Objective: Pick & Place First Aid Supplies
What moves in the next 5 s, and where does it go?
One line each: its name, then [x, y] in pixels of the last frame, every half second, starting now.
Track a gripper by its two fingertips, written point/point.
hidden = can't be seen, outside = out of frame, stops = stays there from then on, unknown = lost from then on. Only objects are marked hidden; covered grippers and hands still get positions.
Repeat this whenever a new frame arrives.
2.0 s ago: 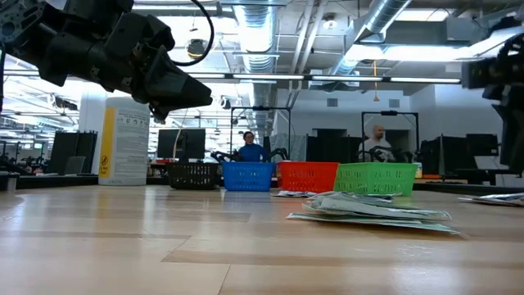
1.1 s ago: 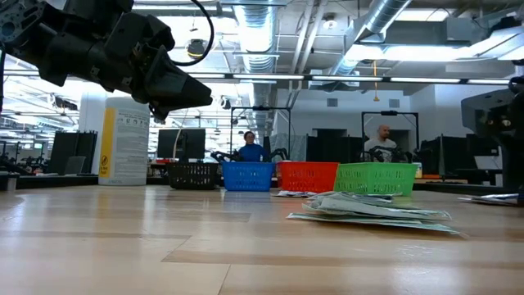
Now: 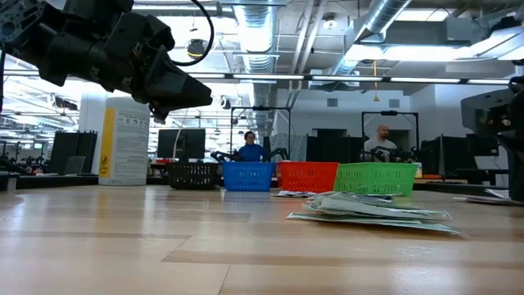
small white first aid packet: [506, 196] [500, 198] [494, 200] [494, 200] [494, 200] [487, 200] [478, 201] [470, 201] stops
robot's right gripper: [517, 198]/[517, 197] [498, 162]/[498, 162] [487, 151]/[487, 151] [512, 189]/[500, 181] [514, 209]/[501, 200] [508, 208]/[498, 201] [491, 204]/[491, 203] [430, 148]/[430, 148] [451, 167]/[448, 165] [481, 203]/[472, 197] [474, 208]/[465, 201]

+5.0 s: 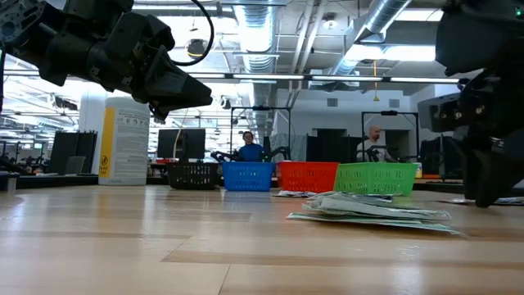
small white first aid packet: [467, 202] [465, 202] [464, 202] [463, 202] [463, 202] [448, 202] [445, 200] [447, 197] [435, 183] [406, 164] [389, 155]
robot's right gripper: [474, 208]/[465, 201] [475, 221]/[470, 217] [470, 210]/[470, 210] [451, 175]/[451, 175] [462, 200]/[454, 193] [458, 219]/[450, 214] [458, 219]/[458, 219] [457, 201]/[457, 201] [451, 190]/[451, 190] [382, 143]/[382, 143] [359, 119]/[359, 119]

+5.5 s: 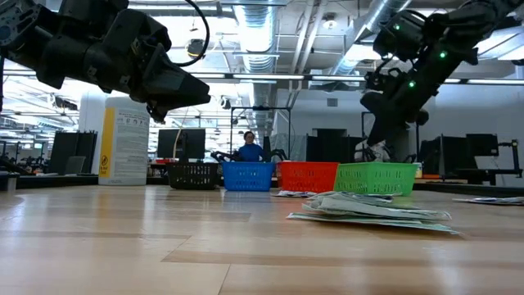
robot's right gripper: [369, 144]/[369, 144] [370, 143]/[371, 143] [374, 143]/[378, 142] [442, 148]/[443, 149] [480, 171]/[476, 168] [482, 192]/[478, 188] [514, 197]/[502, 192] [522, 208]/[509, 202] [521, 213]/[509, 207] outside/[513, 208] outside/[510, 204]

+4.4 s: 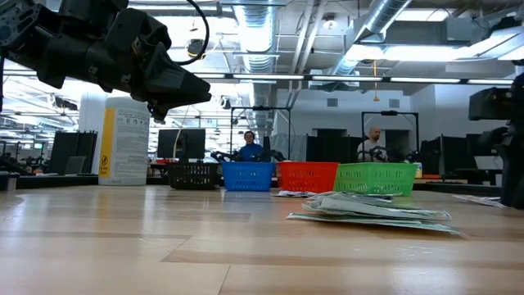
small white first aid packet: [484, 202] [481, 206] [479, 206] [479, 206] [478, 205] [480, 205] [491, 206] [491, 206] [485, 204] [480, 201] [472, 196]
robot's right gripper: outside/[513, 209] outside/[513, 205] [499, 186]/[483, 183] [486, 196]/[474, 193] [488, 214]/[477, 211] [489, 216]/[485, 215] [510, 224]/[510, 224] [496, 203]/[492, 203] [481, 196]/[469, 196] [480, 228]/[466, 220] [473, 218]/[468, 216]

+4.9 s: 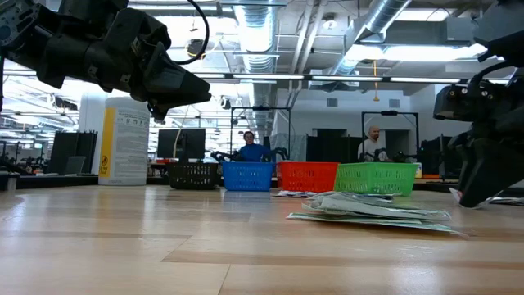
small white first aid packet: [475, 199] [463, 183] [431, 151] [394, 124] [381, 136] [374, 149] hidden hidden hidden hidden hidden
robot's right gripper: [475, 220]/[468, 217] [466, 204]/[464, 204] [417, 148]/[417, 148] [389, 113]/[391, 113] [376, 130]/[376, 130] [372, 150]/[373, 150] [365, 149]/[370, 147] [387, 145]/[389, 144] [448, 163]/[449, 165] [474, 174]/[477, 176] [471, 177]/[475, 177]

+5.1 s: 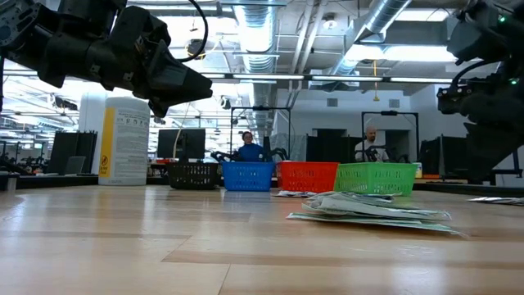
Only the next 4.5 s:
robot's right gripper: [472, 177]/[474, 177] [475, 178]/[479, 179] [485, 185]/[492, 185] [483, 202]/[489, 200] [483, 211]/[491, 207] [488, 211]/[490, 210] [480, 186]/[480, 186] [450, 157]/[450, 157] [484, 191]/[485, 189] [499, 214]/[500, 211]

